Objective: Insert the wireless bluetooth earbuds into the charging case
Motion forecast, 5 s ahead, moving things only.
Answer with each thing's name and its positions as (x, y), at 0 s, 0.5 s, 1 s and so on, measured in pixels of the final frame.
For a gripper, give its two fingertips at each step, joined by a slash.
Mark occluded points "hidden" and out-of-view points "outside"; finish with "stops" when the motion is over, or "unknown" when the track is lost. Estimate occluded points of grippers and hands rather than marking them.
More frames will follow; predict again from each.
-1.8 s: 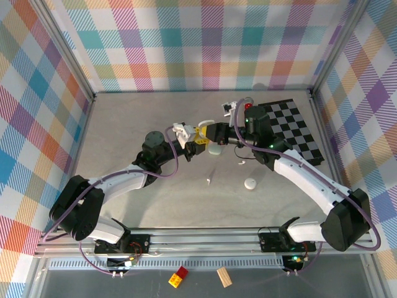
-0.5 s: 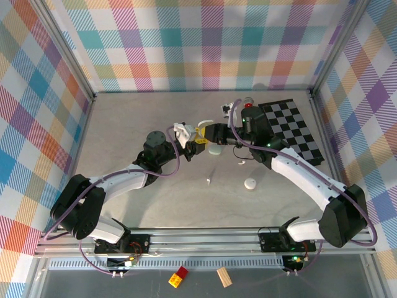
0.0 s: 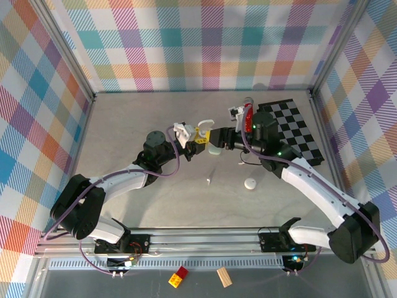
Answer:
white oval charging case: (205, 129) (207, 137) (207, 137) (207, 133) (207, 129) (207, 128) (217, 134) (225, 143) (229, 150) stops
robot's left gripper: (205, 133)/(208, 139) (206, 139)/(209, 145) (206, 140)/(209, 146) (205, 133)/(209, 138) (206, 128)/(209, 134) (207, 129)/(210, 135) (200, 128)/(211, 146) (196, 139)/(208, 158) stops
robot's right gripper: (206, 134)/(212, 133) (204, 124)/(211, 122) (203, 128)/(211, 127) (213, 129)/(221, 130) (210, 127)/(213, 133) (210, 127)/(211, 130) (216, 131)/(218, 133) (229, 144)/(232, 146) (231, 148)/(234, 150) (237, 144)/(248, 150) (248, 169)/(263, 176)

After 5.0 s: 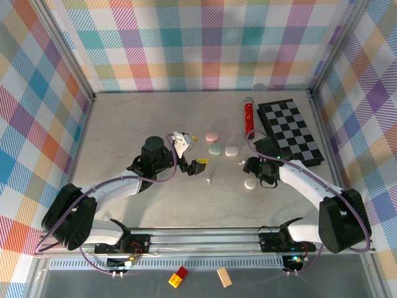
white round charging case: (250, 184) (250, 184) (250, 184) (247, 170) (241, 157) (236, 146) (236, 146) (230, 149) (223, 154) (219, 162) (218, 162)
robot's left gripper: (197, 141)/(208, 159) (197, 141)/(208, 159) (197, 141)/(208, 159) (201, 139)/(213, 156) (220, 144)/(231, 157) (233, 143)/(241, 152) (239, 144)/(242, 147) (235, 148)/(236, 150) (222, 156)/(222, 159) (219, 163)/(218, 166) (219, 163)/(218, 166)
robot's right gripper: (248, 169)/(263, 176) (245, 179)/(258, 185) (246, 182)/(256, 186) (243, 165)/(252, 170) (239, 142)/(246, 148) (237, 142)/(242, 148) (235, 141)/(241, 147) (235, 141)/(247, 146) (227, 161)/(235, 152) (222, 165)/(225, 159) (220, 164)/(221, 160)

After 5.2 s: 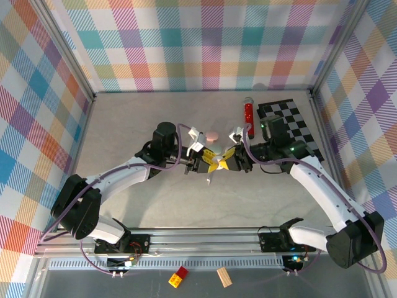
white round charging case: (218, 162) (222, 155) (222, 148) (221, 147) (221, 147) (220, 148) (220, 149) (220, 150) (218, 151) stops
robot's left gripper: (219, 163)/(218, 166) (223, 146)/(221, 157) (222, 147)/(221, 156) (222, 148)/(222, 155) (222, 149)/(222, 155) (222, 151)/(222, 154) (222, 150)/(222, 152) (221, 154)/(221, 156) (217, 155)/(217, 157) stops
robot's right gripper: (221, 163)/(221, 160) (225, 155)/(226, 152) (226, 148)/(227, 146) (225, 148)/(225, 146) (224, 149)/(225, 146) (224, 150)/(225, 148) (224, 147)/(228, 141) (224, 141)/(232, 133) (237, 132)/(251, 127) (247, 147)/(257, 154) (243, 158)/(248, 163)

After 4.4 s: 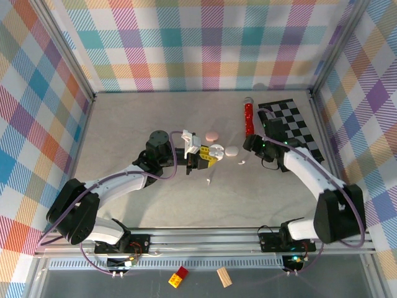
white earbud: (242, 163) (242, 163) (242, 163) (242, 163) (244, 160) hidden (236, 140) stops
robot's right gripper: (247, 145)/(259, 152) (243, 157)/(249, 162) (241, 158)/(246, 162) (242, 160)/(245, 162) (243, 157)/(247, 159) (246, 144)/(250, 144) (244, 136)/(250, 135) (244, 142)/(254, 144) (231, 131)/(240, 133) (227, 134)/(237, 135) (229, 141)/(239, 142)

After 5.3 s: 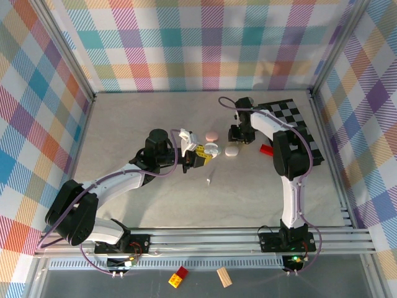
white round charging case: (211, 150) (211, 150) (211, 150) (211, 150) (211, 149) (211, 147) (212, 143) (213, 141) stops
robot's left gripper: (210, 154)/(210, 156) (210, 154)/(210, 156) (210, 154)/(210, 156) (210, 154)/(210, 156) (209, 153)/(210, 155) (209, 149)/(210, 151) (213, 145)/(215, 147) (215, 141)/(216, 143) stops
robot's right gripper: (232, 141)/(241, 141) (232, 139)/(239, 139) (234, 140)/(240, 139) (235, 141)/(239, 140) (235, 139)/(239, 139) (236, 131)/(240, 130) (235, 121)/(239, 121) (223, 127)/(227, 126) (217, 129)/(221, 128) stops

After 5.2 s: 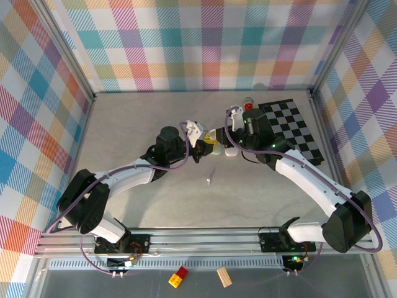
white round charging case: (214, 138) (213, 137) (206, 135) (190, 132) (174, 129) (170, 129) (171, 130) (171, 130) (177, 135) (197, 143) (203, 144)
white earbud: hidden hidden (205, 136) (189, 133) (174, 131) (170, 130) (170, 131) (171, 132) (176, 137) (197, 145) (202, 146)
robot's left gripper: (215, 141)/(217, 142) (215, 141)/(216, 143) (209, 138)/(211, 140) (191, 136)/(193, 137) (176, 133)/(178, 134) (172, 133)/(174, 134) (172, 134)/(174, 135) (173, 134)/(175, 135) (179, 139)/(180, 141) (198, 147)/(199, 149) (206, 150)/(207, 152)
robot's right gripper: (216, 132)/(219, 131) (214, 136)/(219, 134) (221, 135)/(233, 131) (218, 159)/(228, 158) (205, 177)/(213, 177) (206, 180)/(211, 180) (205, 180)/(209, 180) (207, 178)/(210, 178) (212, 159)/(215, 158) (210, 141)/(213, 140) (207, 141)/(209, 140)

